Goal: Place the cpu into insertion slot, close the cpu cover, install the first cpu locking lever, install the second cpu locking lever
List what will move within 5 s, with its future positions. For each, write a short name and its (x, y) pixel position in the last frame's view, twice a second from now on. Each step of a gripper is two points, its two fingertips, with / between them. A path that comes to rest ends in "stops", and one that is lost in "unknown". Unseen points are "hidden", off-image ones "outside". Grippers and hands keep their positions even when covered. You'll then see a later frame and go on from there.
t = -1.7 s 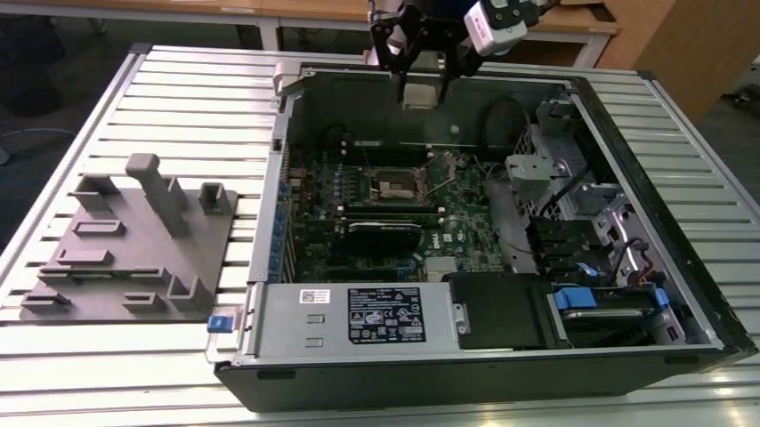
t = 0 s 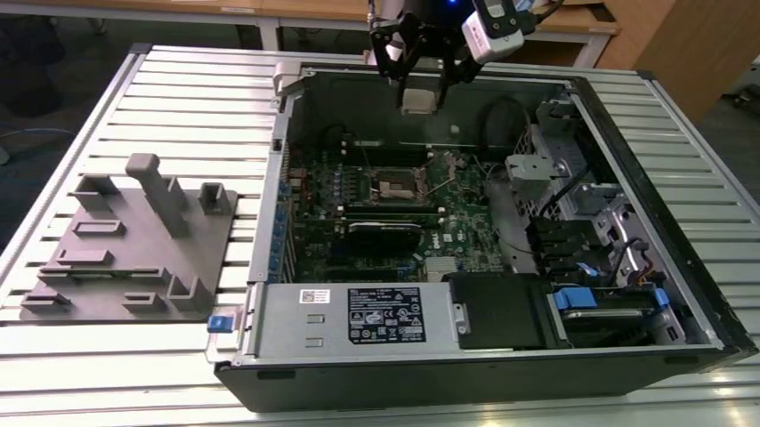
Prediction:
silver square CPU: (418, 102) (418, 102) (418, 102) (418, 102) (417, 107) (417, 111) (417, 113) (417, 114) stops
gripper: (434, 113)/(401, 111) (433, 115)/(401, 113) (433, 115)/(401, 113) (433, 115)/(401, 113) (432, 117)/(400, 116) (431, 125)/(399, 123) stops

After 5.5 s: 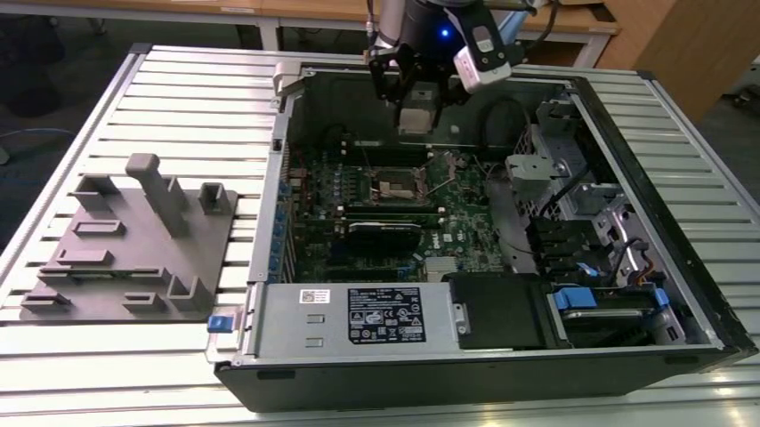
silver square CPU: (416, 121) (415, 122) (415, 124) (415, 125) (414, 126) (414, 128) (414, 131) (413, 134) (412, 138) stops
gripper: (429, 133)/(398, 131) (429, 134)/(398, 132) (428, 135)/(397, 133) (428, 136)/(397, 134) (428, 137)/(397, 135) (427, 138)/(397, 137) (427, 141)/(396, 139) (425, 145)/(396, 143) (424, 148)/(395, 146) stops

